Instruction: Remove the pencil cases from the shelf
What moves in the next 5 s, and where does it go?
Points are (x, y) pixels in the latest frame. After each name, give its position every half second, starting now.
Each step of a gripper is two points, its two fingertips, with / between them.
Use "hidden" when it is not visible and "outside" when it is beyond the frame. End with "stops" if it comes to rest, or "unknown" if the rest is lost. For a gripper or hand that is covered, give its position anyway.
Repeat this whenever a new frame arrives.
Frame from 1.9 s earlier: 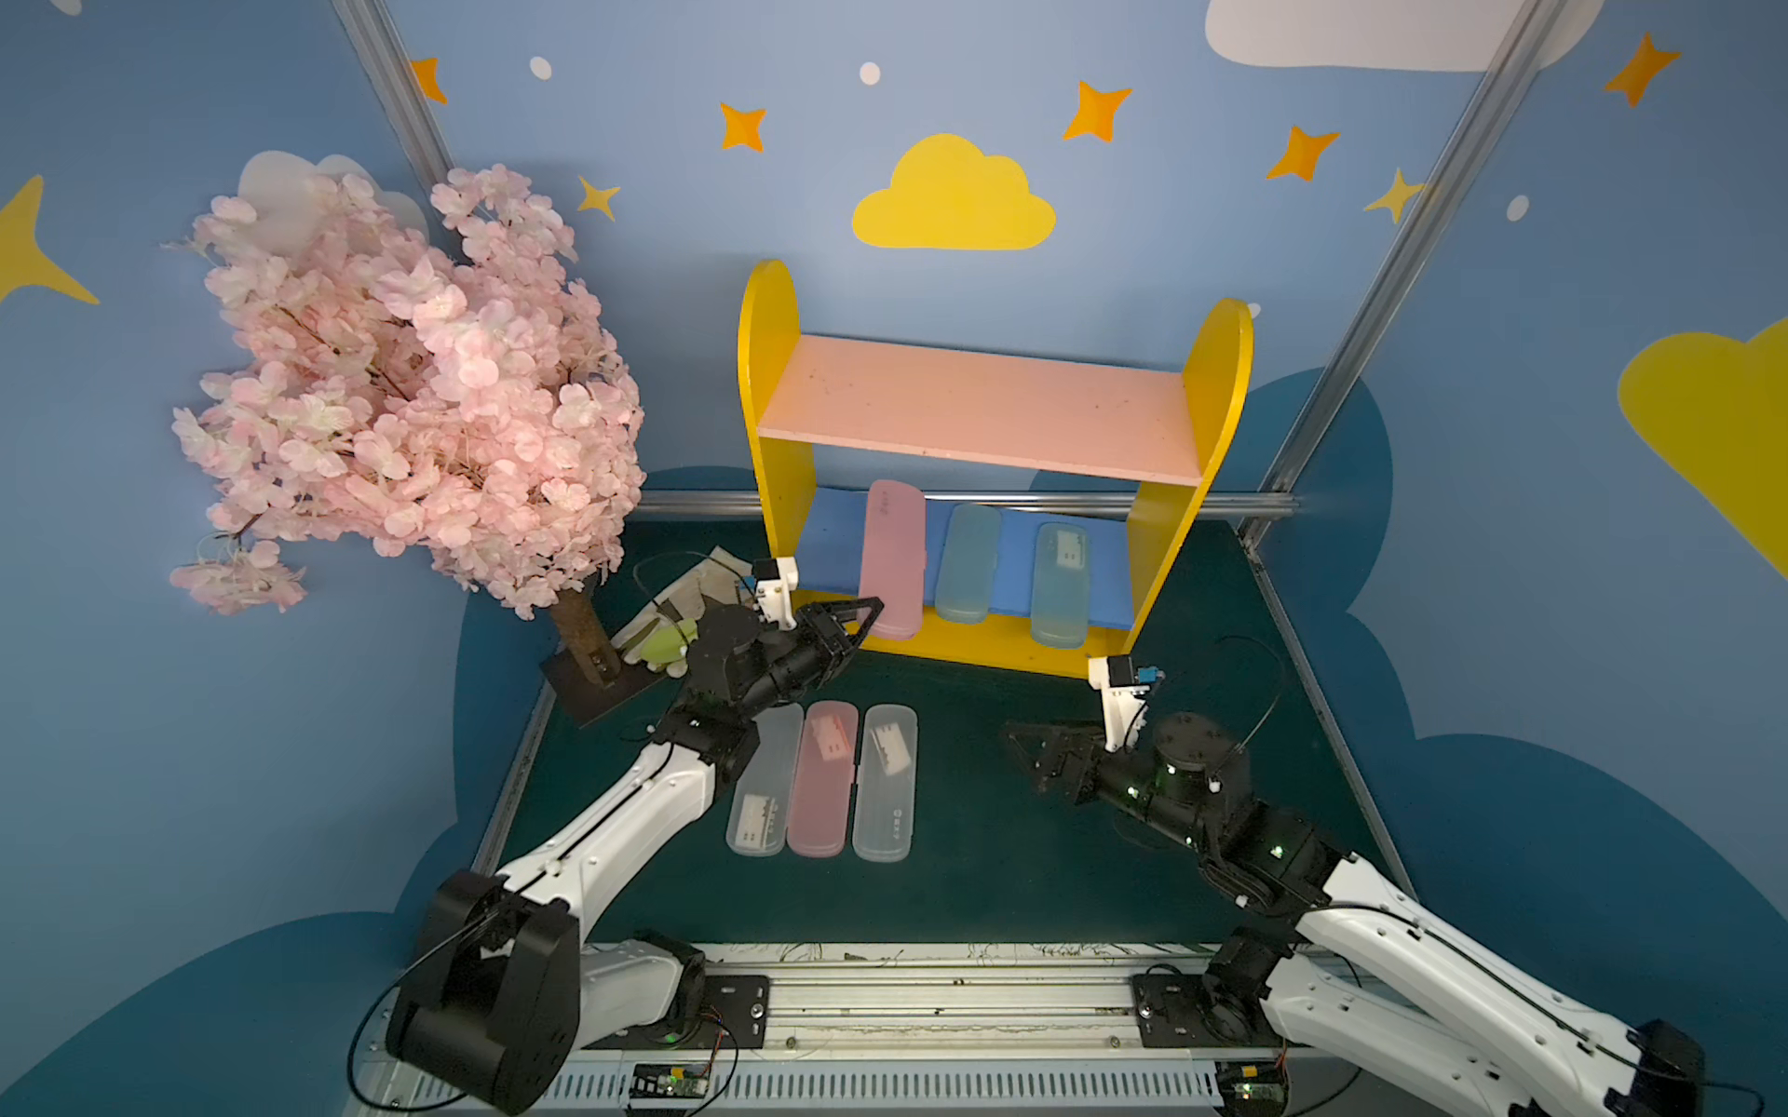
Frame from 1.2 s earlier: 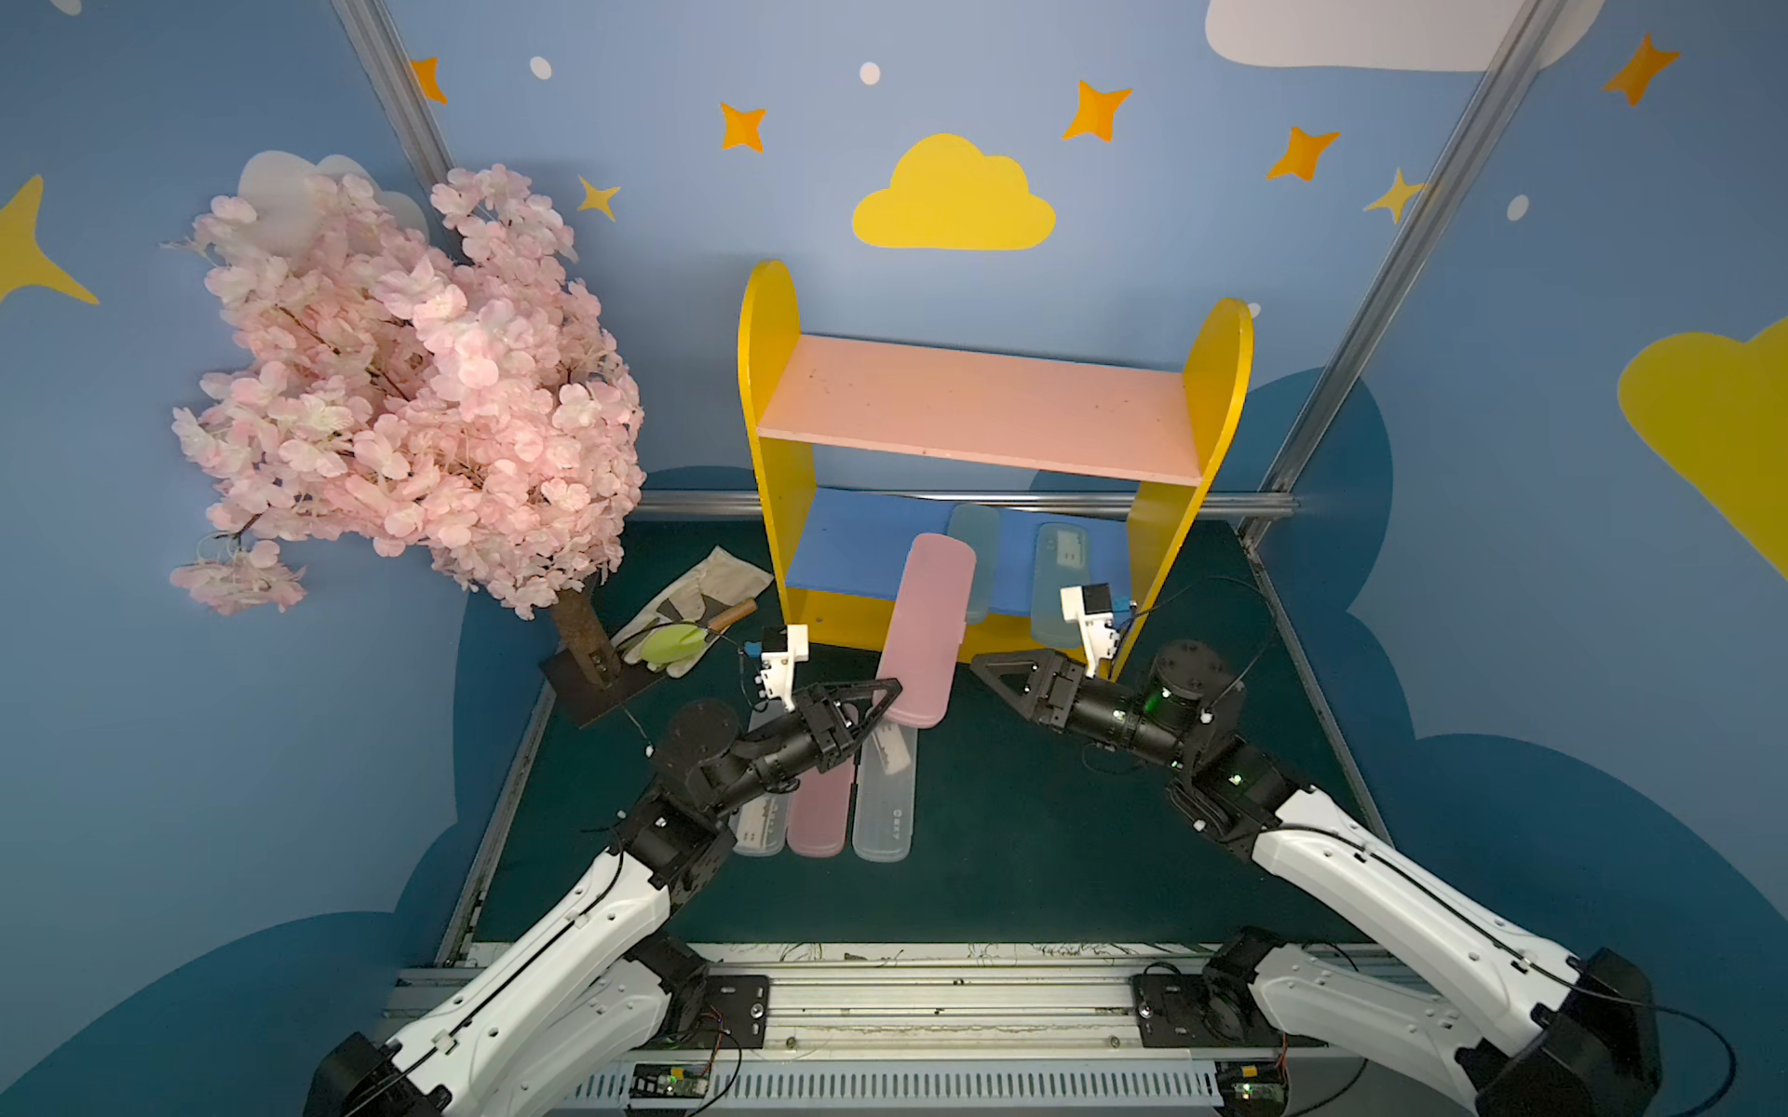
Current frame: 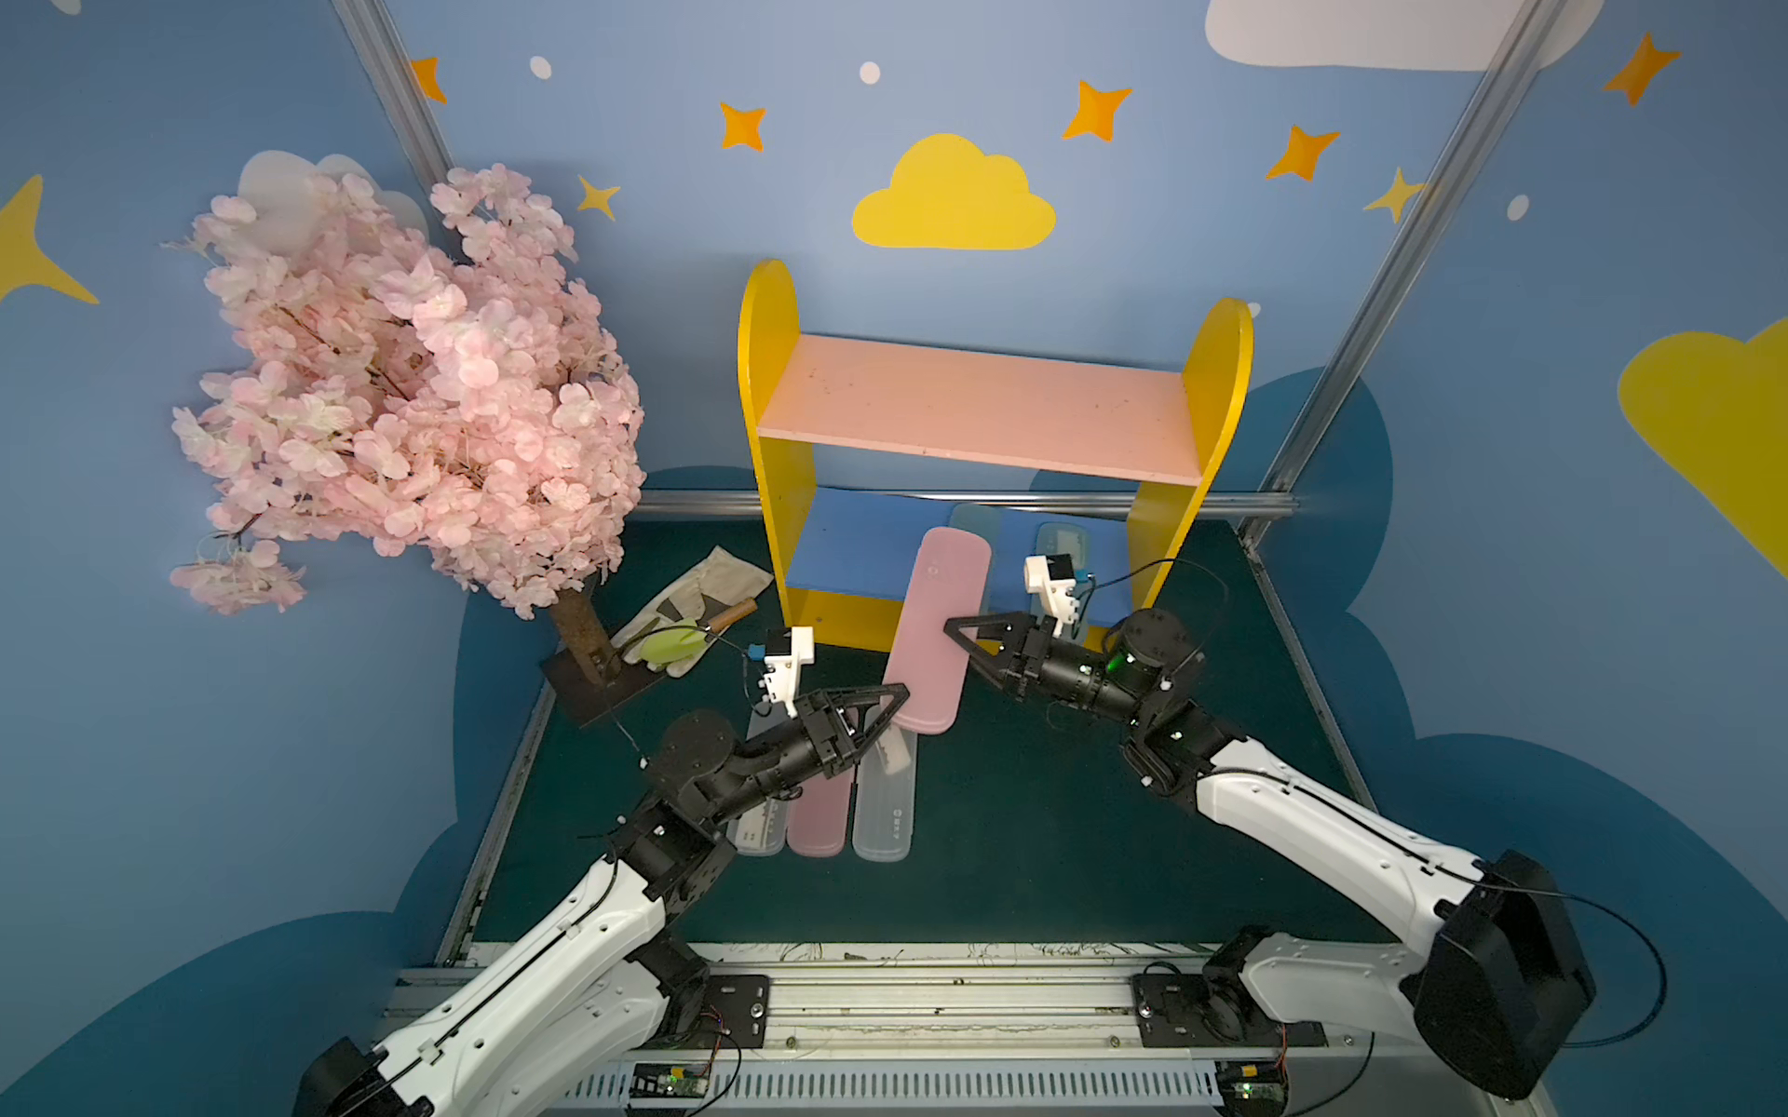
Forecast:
pink pencil case: (936, 631) (939, 648) (971, 753) (965, 779) (950, 776) stops
robot's left gripper: (905, 696)/(907, 692) (877, 704)/(893, 685) (815, 727)/(851, 705) (815, 736)/(854, 711) (814, 741)/(852, 716) (812, 740)/(849, 715) (811, 740)/(848, 714) (822, 742)/(863, 711) (870, 699)/(909, 661) (916, 654)/(948, 617) (930, 619)/(954, 587)
robot's right gripper: (947, 625)/(948, 632) (951, 640)/(952, 645) (978, 749)/(985, 753) (968, 774)/(975, 778) (955, 766)/(962, 771) (946, 767)/(953, 772) (940, 768)/(962, 781) (957, 775)/(994, 790) (1005, 741)/(1056, 747) (1062, 742)/(1117, 744) (1069, 746)/(1124, 749)

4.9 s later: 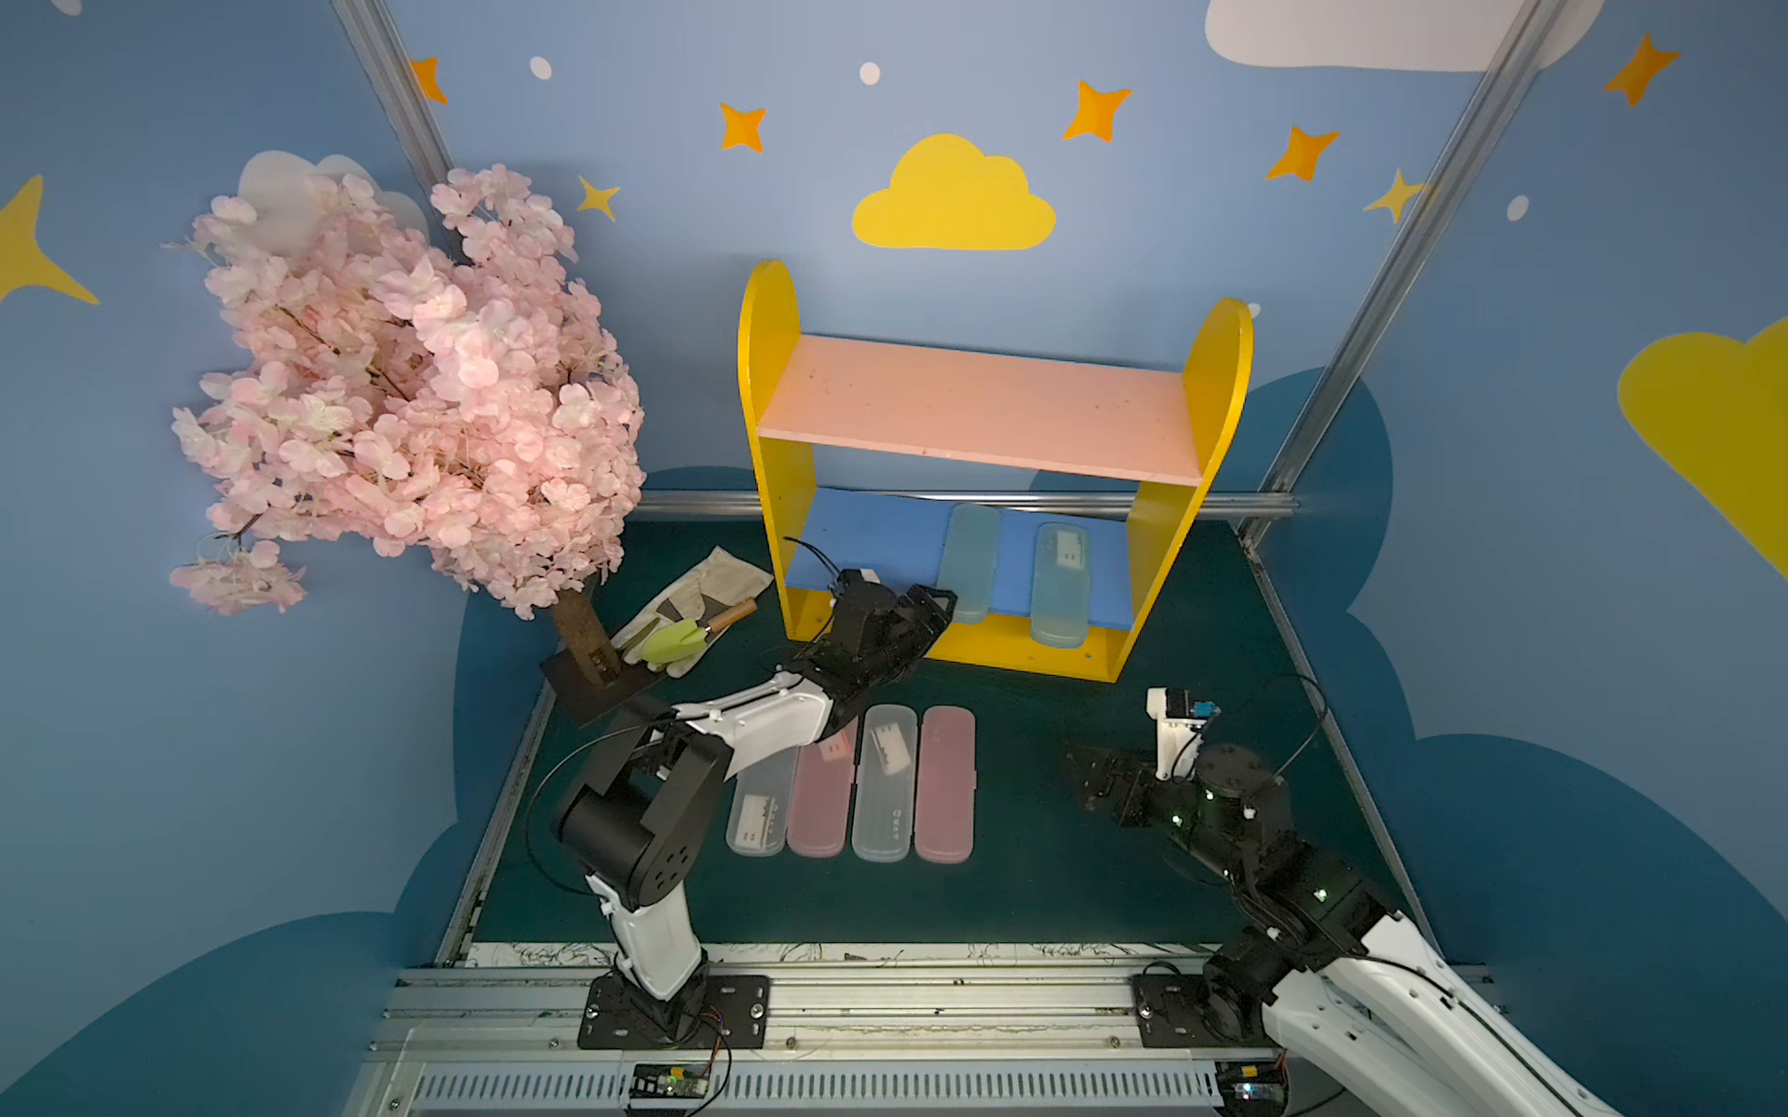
plain blue pencil case: (967, 561) (967, 561) (967, 561) (965, 568) (960, 580) (942, 620) (946, 638) (950, 639) (948, 639) (978, 698) (1029, 755)
robot's left gripper: (927, 629)/(953, 594) (939, 617)/(958, 591) (952, 605)/(962, 591) (960, 594)/(966, 586) (938, 628)/(941, 621) (908, 683)/(909, 678) (908, 699)/(910, 695) (913, 703)/(915, 700) (912, 706)/(918, 696) (848, 724)/(879, 702) (827, 736)/(866, 712)
robot's right gripper: (1067, 745)/(1122, 748) (1071, 746)/(1126, 749) (1071, 746)/(1126, 750) (1073, 748)/(1127, 750) (1048, 732)/(1088, 736) (1011, 676)/(1028, 689) (976, 645)/(985, 658) (960, 641)/(963, 650) (957, 636)/(958, 640) (982, 687)/(986, 690) (1043, 760)/(1051, 764)

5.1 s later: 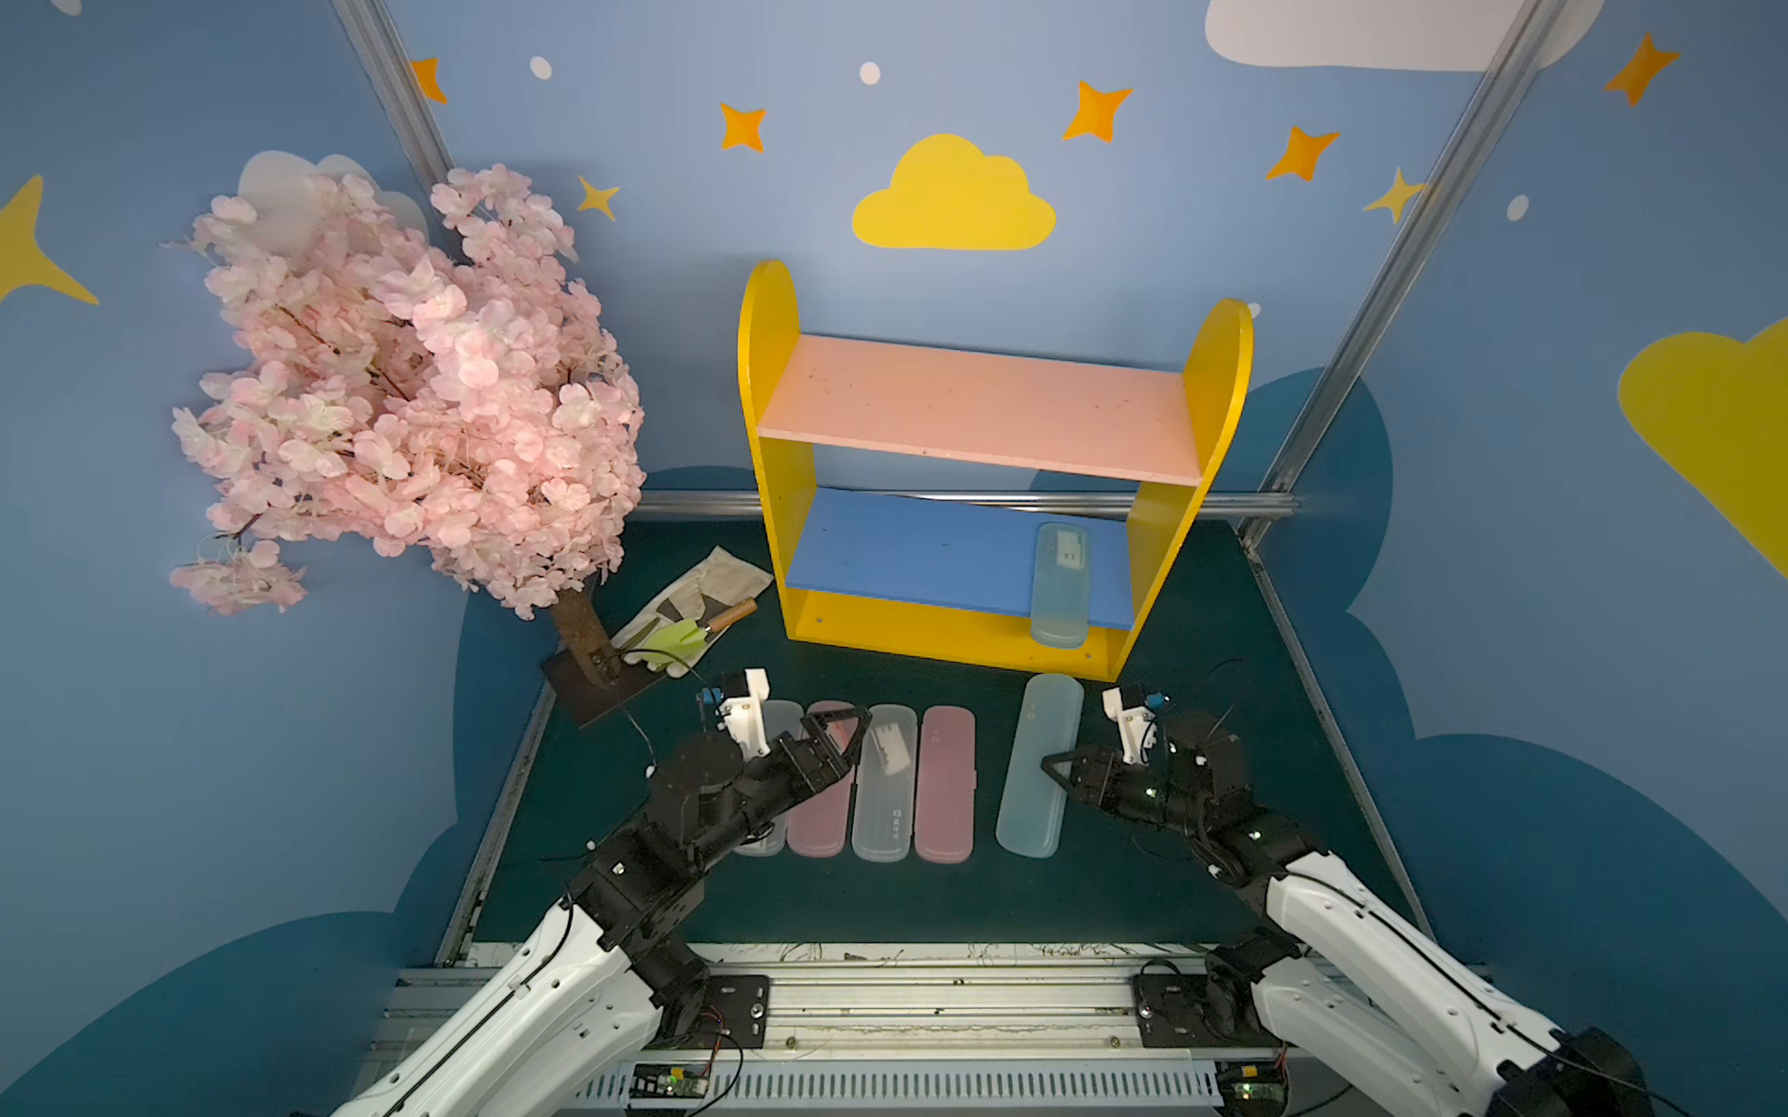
plain blue pencil case: (1039, 765) (1011, 782) stops
robot's left gripper: (827, 739)/(867, 714) (827, 740)/(868, 715) (825, 743)/(865, 718) (826, 743)/(865, 718) (827, 743)/(866, 718) (851, 744)/(891, 714) (916, 706)/(958, 674) (981, 668)/(1021, 637) (1019, 654)/(1050, 628) (1036, 637)/(1056, 618) (1050, 620)/(1057, 613)
robot's right gripper: (1046, 761)/(1053, 765) (1018, 774)/(1025, 778) (1011, 774)/(1018, 778) (1008, 776)/(1014, 781) (1005, 779)/(1027, 792) (1015, 778)/(1052, 795) (1065, 745)/(1118, 757) (1107, 746)/(1164, 755) stops

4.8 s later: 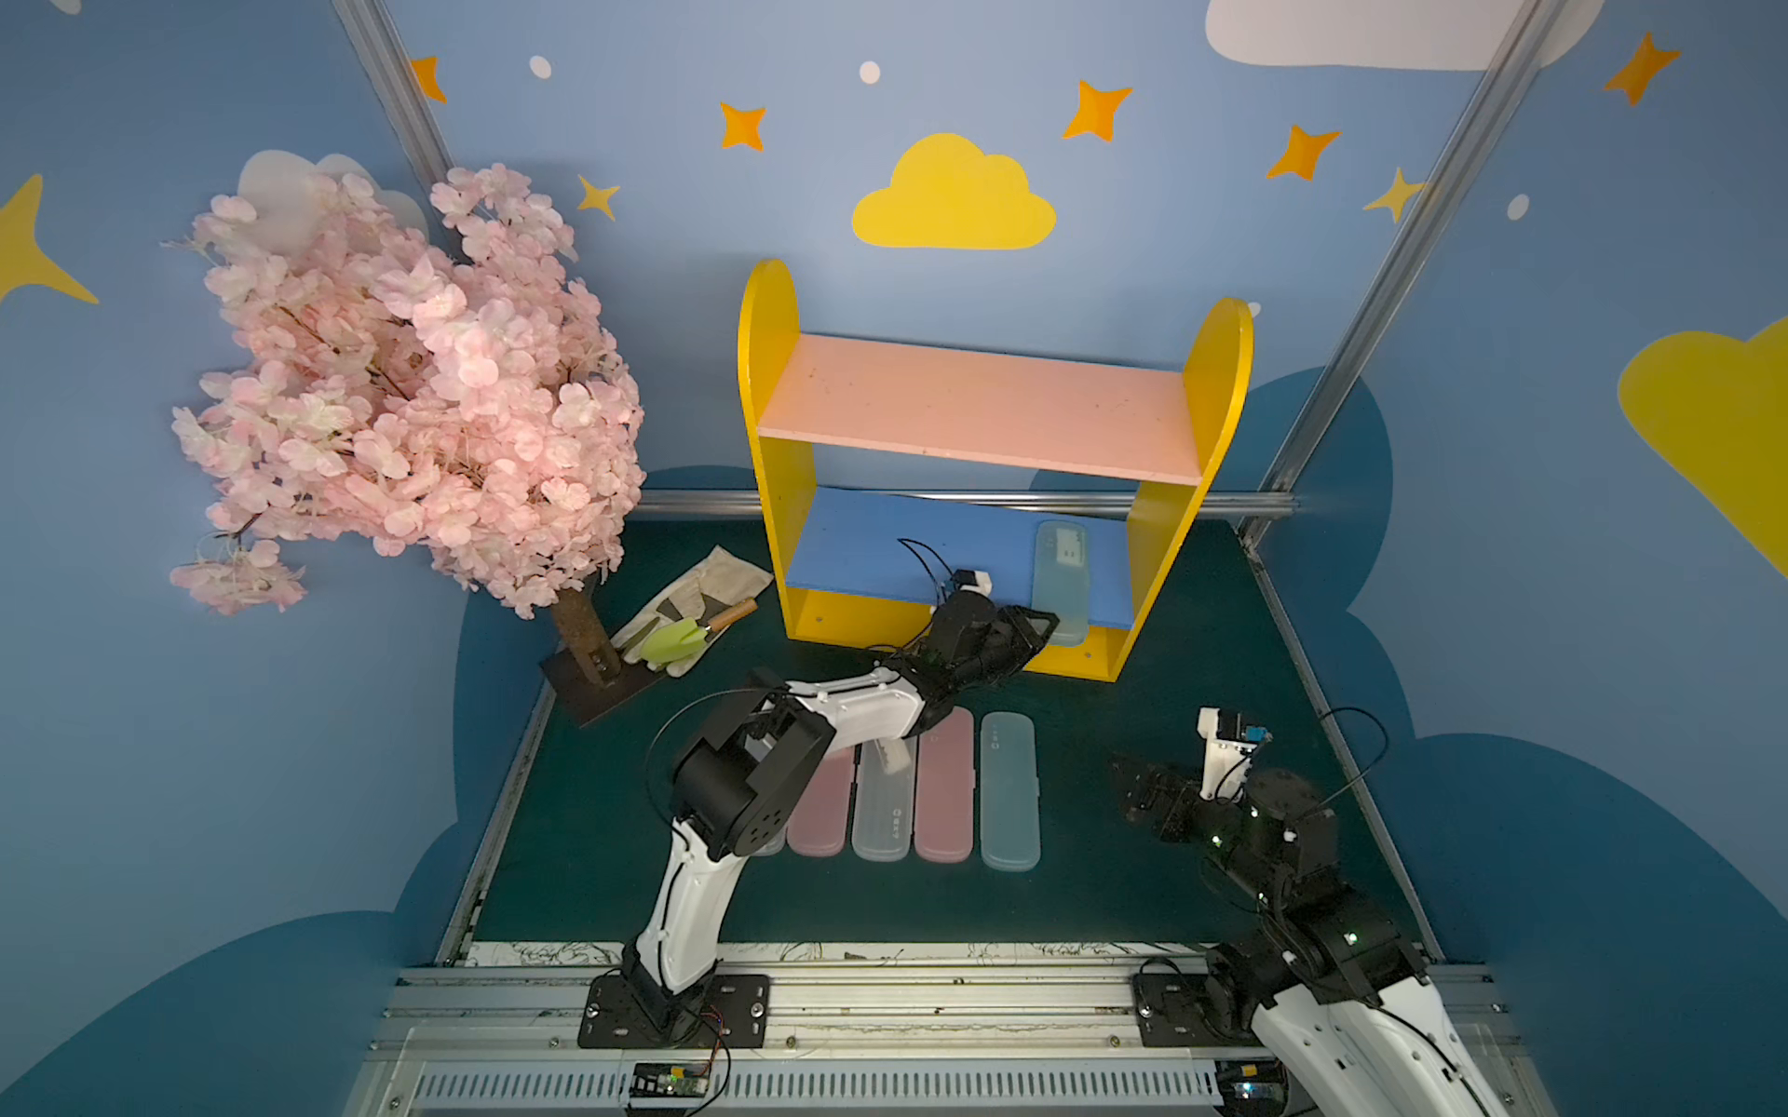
blue pencil case with label: (1059, 584) (1061, 584) (1039, 597) (1009, 627) (985, 634) (984, 635) (987, 636) (991, 637) (1030, 688) (1077, 752) (1080, 787)
robot's left gripper: (1043, 629)/(1056, 617) (1051, 620)/(1058, 613) (1019, 639)/(1025, 633) (981, 680)/(984, 675) (945, 695)/(947, 691) (944, 702)/(947, 698) (949, 708)/(951, 704) (956, 703)/(959, 698) (899, 703)/(927, 684) (839, 728)/(884, 710) (835, 733)/(882, 716)
robot's right gripper: (1114, 756)/(1171, 764) (1113, 757)/(1170, 765) (1102, 755)/(1151, 761) (1077, 711)/(1097, 727) (1040, 668)/(1049, 682) (1013, 641)/(1019, 654) (997, 637)/(1001, 650) (1001, 624)/(1001, 629) (1019, 660)/(1023, 663) (1084, 747)/(1093, 751) (1080, 777)/(1089, 781)

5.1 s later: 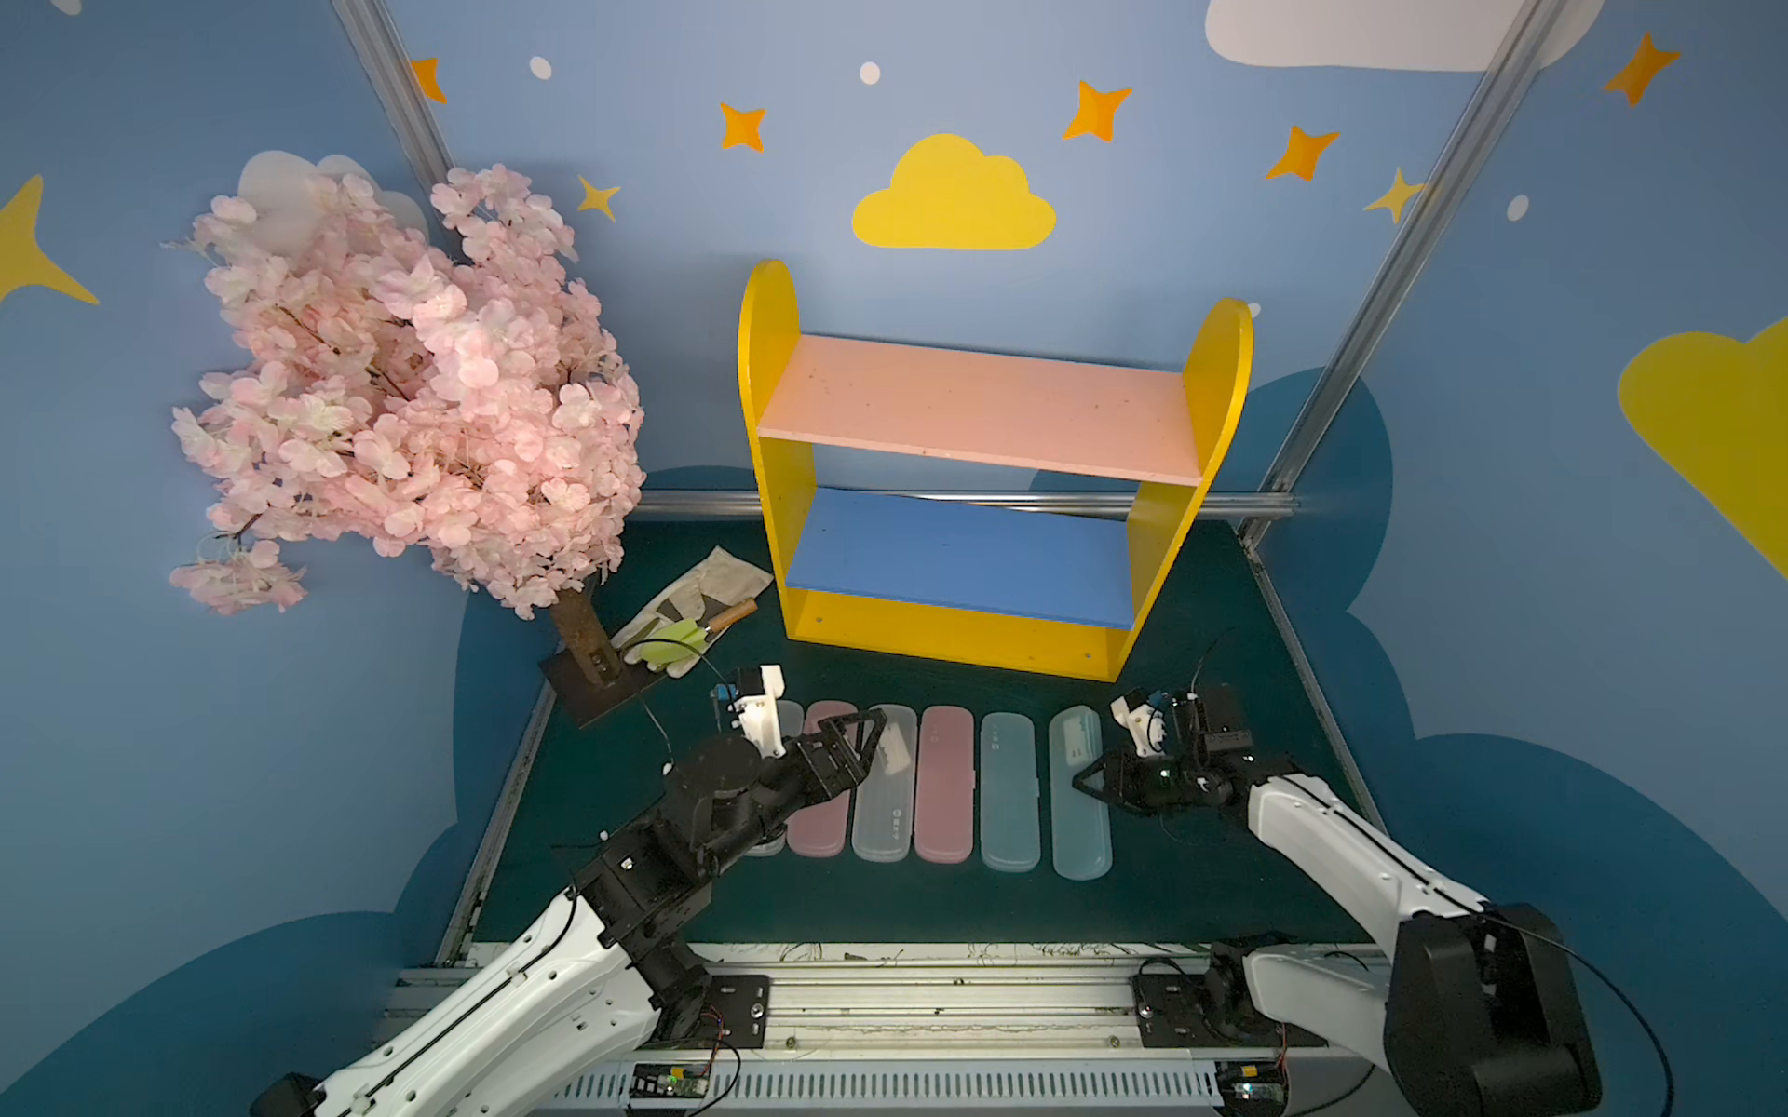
robot's left gripper: (834, 734)/(881, 716) (828, 738)/(875, 720) (824, 739)/(871, 720) (823, 739)/(869, 719) (814, 740)/(864, 723) (754, 707)/(828, 711) (683, 687)/(763, 686) (653, 699)/(726, 688) (681, 690)/(746, 686) (693, 682)/(757, 681) (694, 682)/(757, 682)
robot's right gripper: (1077, 781)/(1086, 785) (1068, 775)/(1077, 779) (1065, 775)/(1074, 779) (1064, 773)/(1094, 786) (1069, 777)/(1109, 794) (1089, 747)/(1145, 761) (1134, 723)/(1201, 730) (1158, 707)/(1228, 718) (1152, 695)/(1221, 703) (1145, 688)/(1211, 691) (1135, 699)/(1199, 702)

